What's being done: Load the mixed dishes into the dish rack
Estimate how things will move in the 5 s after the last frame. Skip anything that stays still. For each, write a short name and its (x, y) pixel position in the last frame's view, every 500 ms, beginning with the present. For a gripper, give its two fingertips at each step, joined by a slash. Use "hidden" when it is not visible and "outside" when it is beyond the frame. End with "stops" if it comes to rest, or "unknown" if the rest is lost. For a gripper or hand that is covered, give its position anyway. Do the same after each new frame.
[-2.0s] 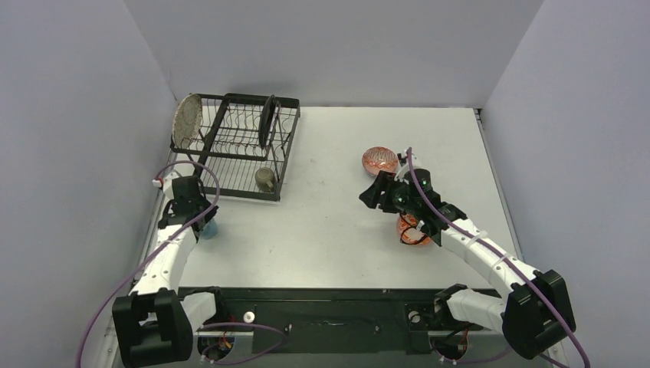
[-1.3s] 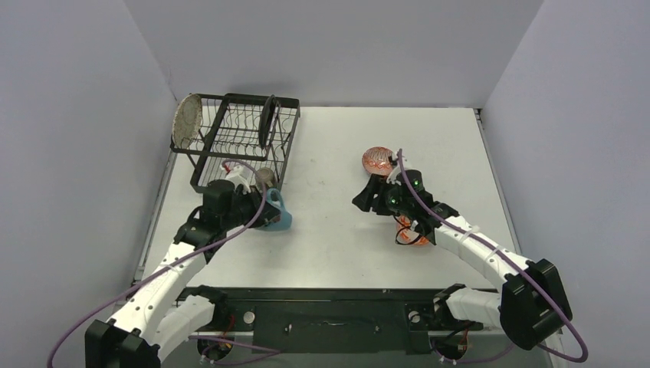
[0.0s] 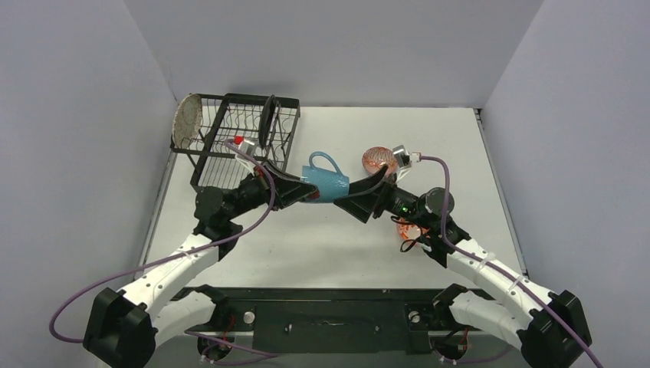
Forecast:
blue mug: (325, 182) (310, 175) (314, 217) (317, 246) (317, 258) (318, 260) (315, 244) (307, 209) (309, 207) hidden hidden
robot's left gripper: (317, 185)/(317, 185) (303, 172)/(303, 172) (311, 213)/(310, 212) (316, 234)/(316, 233) (316, 247)/(316, 246) (318, 251)/(318, 250) (311, 223)/(311, 223) (302, 203)/(302, 204) (307, 216)/(308, 216) (313, 233)/(315, 235) (315, 239)/(318, 243)
robot's right gripper: (335, 199)/(340, 187) (344, 186)/(364, 167) (341, 210)/(349, 185) (340, 236)/(337, 220) (350, 242)/(343, 230) (342, 246)/(333, 235) (353, 248)/(354, 222) (351, 190)/(378, 176) (323, 184)/(330, 176) (384, 175)/(402, 181) (399, 184)/(419, 190)

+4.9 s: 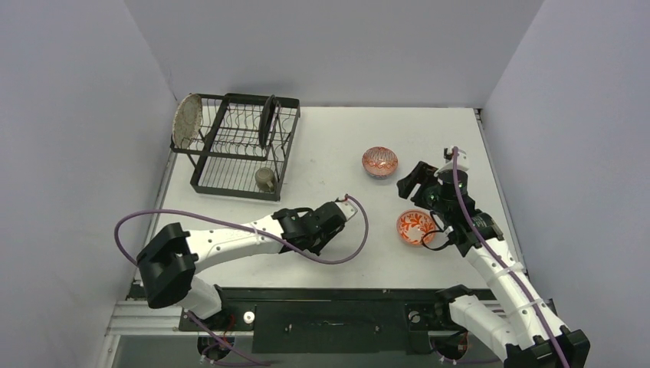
blue mug: hidden hidden (305, 231) (303, 233) (301, 233) (301, 223) (304, 189) (327, 128) (338, 126) (335, 130) (328, 132)
robot's left gripper: (316, 239)/(317, 241) (310, 229)/(325, 245) (266, 202)/(297, 221) (240, 207)/(270, 224) (242, 209)/(271, 226) (241, 208)/(270, 225) (236, 202)/(267, 216) (273, 177)/(299, 197) (305, 138)/(312, 154) (324, 151)/(326, 164) (325, 152)/(327, 158)
robot's right gripper: (399, 183)/(419, 190) (377, 194)/(397, 196) (329, 190)/(349, 181) (299, 226)/(310, 211) (304, 224)/(311, 214) (305, 223)/(306, 220) (318, 197)/(321, 197) (333, 131)/(332, 133) (342, 131)/(340, 133) (334, 137)/(332, 139) (327, 139)/(325, 142)

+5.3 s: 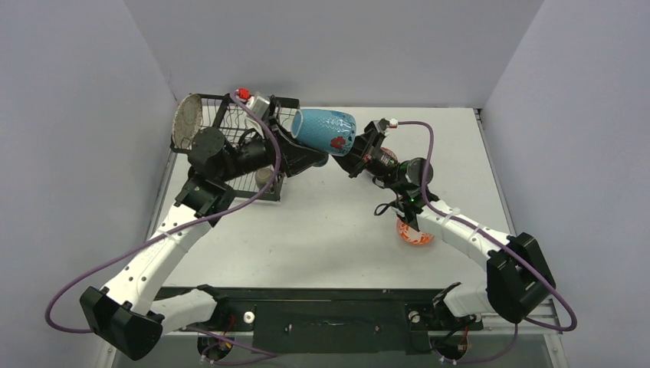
blue mug: (325, 132) (322, 132) (319, 136) (307, 142) (264, 162) (229, 178) (212, 185) (207, 179) (208, 174) stops
robot's left gripper: (323, 149)/(325, 154) (323, 150)/(326, 154) (322, 152)/(324, 154) (317, 164)/(318, 165) (271, 180)/(274, 181) (232, 207)/(236, 207) (216, 205)/(218, 202) (220, 187)/(221, 185) (221, 179)/(223, 177) stops
robot's right gripper: (325, 141)/(323, 143) (322, 141)/(320, 143) (321, 141)/(319, 144) (320, 138)/(314, 149) (341, 148)/(342, 159) (360, 155)/(365, 164) (374, 158)/(380, 166) (381, 158)/(386, 167) stops

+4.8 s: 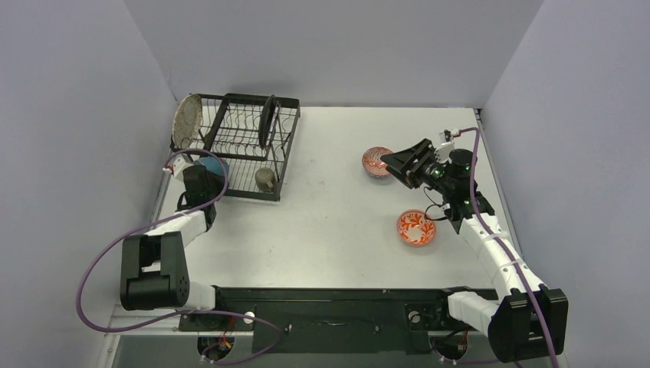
robot's left gripper: (222, 180)/(223, 178) (221, 179)/(224, 175) (221, 179)/(227, 171) (221, 184)/(230, 169) (221, 184)/(227, 173) (216, 185)/(222, 171) (206, 193)/(216, 175) (245, 211)/(264, 199) (288, 231)/(316, 240) (323, 190)/(351, 203) (315, 190)/(341, 201)
robot's right gripper: (383, 158)/(387, 166) (383, 157)/(387, 166) (383, 157)/(387, 166) (383, 157)/(387, 166) (383, 159)/(388, 167) (383, 159)/(388, 167) (383, 162)/(389, 169) (381, 175)/(392, 182) (392, 184)/(407, 190) (406, 178)/(422, 187) (394, 169)/(406, 176)

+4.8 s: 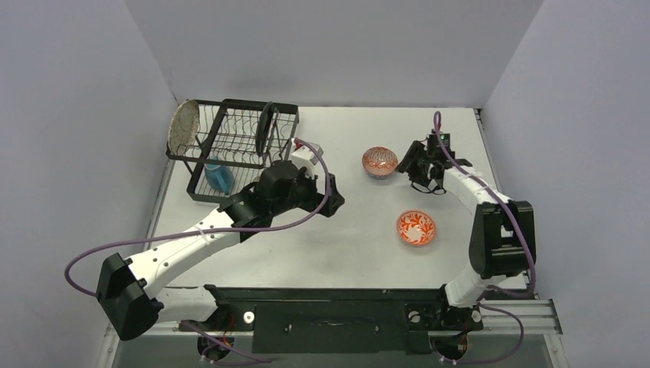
bowl with fine red pattern: (380, 162) (380, 162) (374, 160) (365, 163) (358, 168) (351, 174) (344, 176) (337, 171) (335, 159) (337, 156) (333, 153)
robot's left gripper: (317, 189)/(344, 200) (314, 185)/(339, 196) (309, 157)/(335, 168) (313, 161)/(338, 163) (328, 158)/(345, 159) (331, 160)/(344, 163) (334, 166)/(336, 166) (324, 163)/(325, 163) (324, 153)/(325, 153) (329, 149)/(330, 150) (324, 147)/(325, 147)
robot's right gripper: (397, 170)/(410, 178) (386, 169)/(395, 173) (388, 165)/(390, 166) (381, 165)/(384, 165) (373, 167)/(376, 167) (363, 171)/(366, 171) (360, 173)/(363, 173) (344, 165)/(361, 162) (338, 161)/(353, 163) (342, 159)/(352, 160) (341, 157)/(349, 159)

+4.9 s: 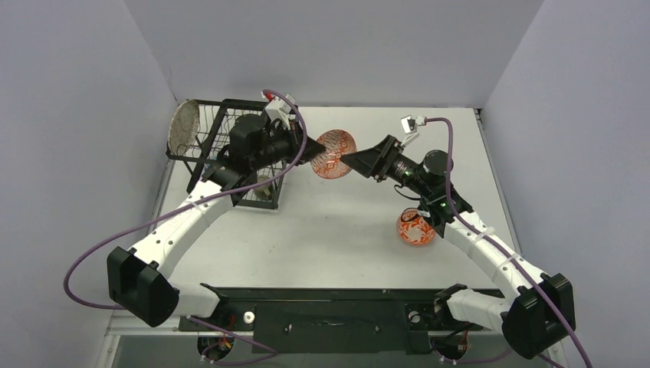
bowl with fine red pattern: (333, 153) (333, 153) (332, 152) (331, 152) (330, 153) (334, 140) (324, 107) (308, 90) (289, 101) (286, 107) (284, 109)
robot's left gripper: (324, 147)/(325, 147) (323, 146)/(325, 146) (323, 146)/(324, 146) (320, 143)/(322, 143) (316, 139)/(324, 140) (300, 129)/(318, 131) (266, 114)/(288, 124) (239, 123)/(267, 133) (218, 125)/(250, 132) (217, 128)/(249, 135) (219, 131)/(251, 138)
robot's right gripper: (341, 158)/(349, 159) (340, 156)/(347, 159) (339, 154)/(344, 157) (337, 152)/(341, 155) (338, 154)/(340, 159) (342, 142)/(347, 150) (329, 105)/(336, 114) (308, 87)/(318, 93) (287, 103)/(301, 105) (281, 118)/(298, 114) (281, 119)/(298, 112)

